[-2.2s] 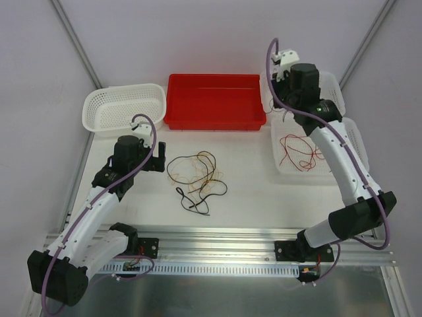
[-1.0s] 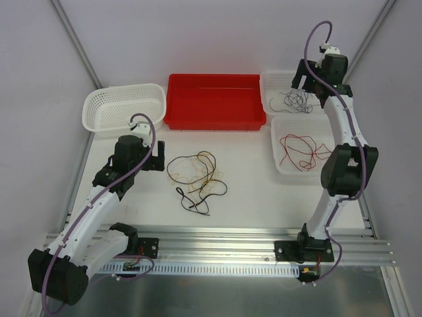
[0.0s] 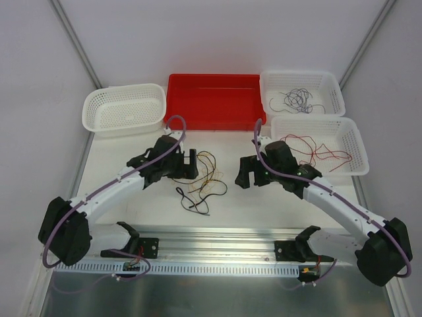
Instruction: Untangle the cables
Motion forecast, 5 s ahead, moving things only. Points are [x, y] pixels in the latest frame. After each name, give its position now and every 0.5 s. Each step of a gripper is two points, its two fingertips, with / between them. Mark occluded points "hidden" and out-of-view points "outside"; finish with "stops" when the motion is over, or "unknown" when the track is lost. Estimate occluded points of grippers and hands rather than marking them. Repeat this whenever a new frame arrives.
thin yellow wire: [196, 174] [195, 171] [193, 169] [182, 88] [176, 83] [148, 91] [136, 99] [134, 105] stops
thin black cable: [195, 172] [196, 171] [196, 170] [207, 173] [200, 177] stops
robot's left gripper: [176, 171]/[197, 172] [190, 165]/[201, 163] [194, 157]/[194, 157] [172, 69]/[173, 69] [169, 60]/[170, 60] [151, 70]/[151, 70] [136, 76]/[137, 76] [115, 94]/[134, 92] [144, 113]/[166, 112] [171, 158]/[189, 150] [180, 163]/[188, 155]
robot's right gripper: [236, 181]/[254, 176] [232, 189]/[249, 183] [232, 189]/[249, 183] [233, 188]/[251, 181] [235, 188]/[253, 181] [237, 189]/[254, 182] [237, 192]/[255, 184] [234, 190]/[252, 183] [235, 189]/[253, 181] [235, 191]/[252, 182] [236, 193]/[254, 184]

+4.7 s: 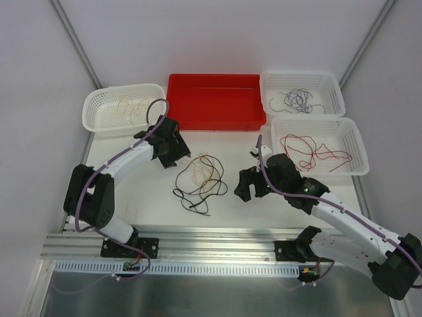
thin yellow wire: [203, 171] [203, 170] [199, 160] [190, 122] [200, 138] [208, 163] [206, 165] [204, 164] [202, 164] [200, 163] [213, 165]
thin black cable: [200, 177] [199, 177] [195, 175] [187, 147] [191, 152] [196, 167] [196, 168] [194, 165] [188, 158] [181, 150] [169, 150]
flat black cable: [200, 197] [200, 197] [197, 196] [190, 178] [192, 174] [197, 178] [197, 179] [197, 180] [197, 181] [197, 183] [201, 182]
robot's left gripper: [177, 163]/[189, 155] [182, 162]/[187, 157] [180, 147]/[180, 146] [182, 80]/[183, 80] [197, 93]/[198, 93] [199, 151]/[207, 151] [171, 162]/[192, 160] [171, 172]/[182, 169] [176, 165]/[177, 165] [163, 139]/[164, 139] [117, 116]/[117, 116]
robot's right gripper: [235, 191]/[253, 182] [237, 194]/[255, 185] [239, 194]/[257, 185] [239, 194]/[257, 185] [238, 196]/[255, 186] [234, 196]/[252, 187] [222, 184]/[240, 175] [211, 179]/[229, 172] [202, 173]/[220, 168] [207, 170]/[226, 167] [234, 171]/[253, 171]

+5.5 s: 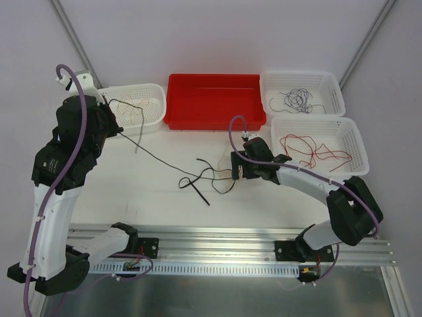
thin yellow wire: [228, 166] [231, 177] [239, 186] [241, 184] [240, 182] [239, 179] stops
thin black cable: [157, 151] [174, 167] [172, 171] [156, 155] [142, 132] [153, 84] [178, 66] [199, 88] [203, 98] [201, 100] [198, 102]
robot's left gripper: [112, 114]/[113, 114] [139, 142]/[140, 142] [135, 141]/[135, 141] [114, 110]/[115, 110] [114, 90]/[115, 89] [130, 43]/[130, 43] [156, 19]/[156, 19] [187, 60]/[187, 60] [201, 97]/[202, 97] [186, 103]/[188, 102] [178, 99]/[193, 94]
robot's right gripper: [233, 174]/[252, 172] [234, 160]/[255, 154] [237, 171]/[257, 164] [235, 189]/[254, 183] [239, 183]/[260, 177] [245, 178]/[266, 172] [246, 181]/[267, 175] [247, 184]/[268, 177] stops

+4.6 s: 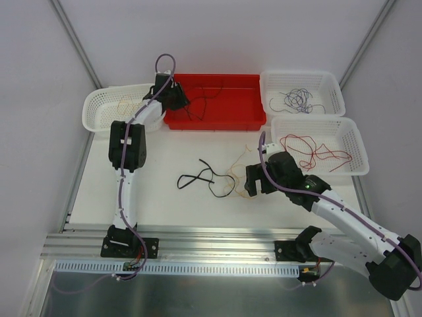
thin yellow wire: [239, 178] [239, 178] [239, 178] [240, 179] [242, 181] [242, 181] [239, 181] [232, 181] [215, 167] [216, 173] [217, 177]
flat black cable: [206, 179] [206, 179] [206, 179] [206, 179] [206, 179] [206, 180] [201, 182] [198, 167] [197, 131] [198, 129] [205, 135]
robot's left gripper: [185, 105]/[190, 103] [174, 93]/[191, 86] [170, 110]/[190, 105] [149, 135]/[172, 134] [123, 147]/[148, 145] [110, 149]/[136, 144] [109, 149]/[135, 143] [109, 149]/[135, 143] [117, 148]/[142, 144] [163, 167]/[181, 165] [194, 164]/[209, 172]
robot's right gripper: [246, 186]/[266, 179] [247, 186]/[267, 179] [239, 189]/[258, 180] [218, 192]/[233, 178] [206, 185]/[219, 171] [204, 183]/[217, 168] [202, 181]/[202, 181] [196, 156]/[196, 156] [207, 120]/[207, 120] [207, 126]/[207, 126] [208, 132]/[208, 132]

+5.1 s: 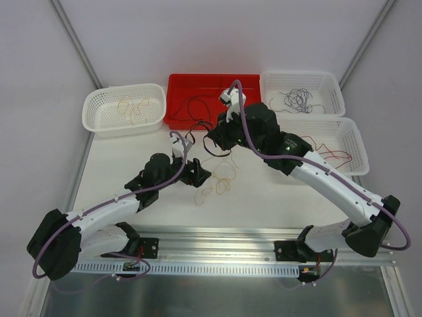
thin yellow wire: [217, 178] [210, 178] [171, 171] [160, 172] [158, 173] [166, 177] [166, 177] [166, 177] [163, 176] [160, 174] [160, 174]
flat black cable: [206, 137] [218, 129] [230, 129] [246, 123] [248, 111] [233, 94] [224, 100] stops
robot's left gripper: [198, 165]/[210, 171] [190, 165]/[190, 165] [147, 167]/[147, 167] [129, 163]/[129, 162] [147, 170]/[148, 170] [152, 173]/[154, 173] [151, 174]/[156, 172] [150, 174]/[156, 171] [147, 157]/[167, 157] [172, 118]/[185, 126] [187, 113]/[193, 118]
robot's right gripper: [209, 133]/[209, 133] [231, 126]/[231, 126] [250, 121]/[250, 121] [269, 118]/[269, 118] [258, 107]/[258, 107] [240, 81]/[240, 81] [230, 98]/[242, 96] [204, 121]/[213, 112] [217, 145]/[228, 135] [240, 166]/[256, 153] [251, 177]/[268, 164]

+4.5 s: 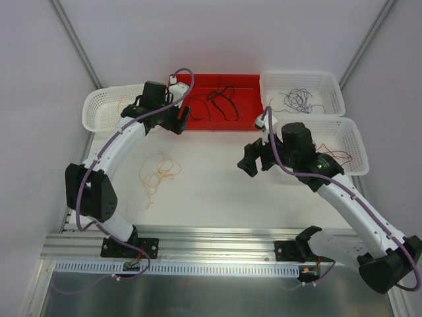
thin yellow wire: [160, 174] [160, 174] [160, 174] [160, 174] [160, 174] [160, 174] [160, 174] [160, 174] [164, 173] [175, 173] [208, 184]
robot's left gripper: [171, 119]/[185, 127] [187, 113]/[193, 118] [190, 115]/[194, 118] [187, 114]/[191, 117] [184, 111]/[193, 116] [153, 129]/[175, 130] [133, 174]/[150, 167] [137, 181]/[146, 176] [142, 177]/[144, 176] [164, 171]/[165, 170] [195, 169]/[195, 169]
robot's right gripper: [238, 164]/[254, 151] [251, 176]/[268, 163] [252, 179]/[270, 167] [253, 178]/[270, 166] [253, 179]/[271, 167] [252, 183]/[269, 171] [248, 190]/[264, 178] [244, 195]/[259, 182] [241, 196]/[256, 184] [225, 193]/[239, 183] [225, 188]/[241, 179]

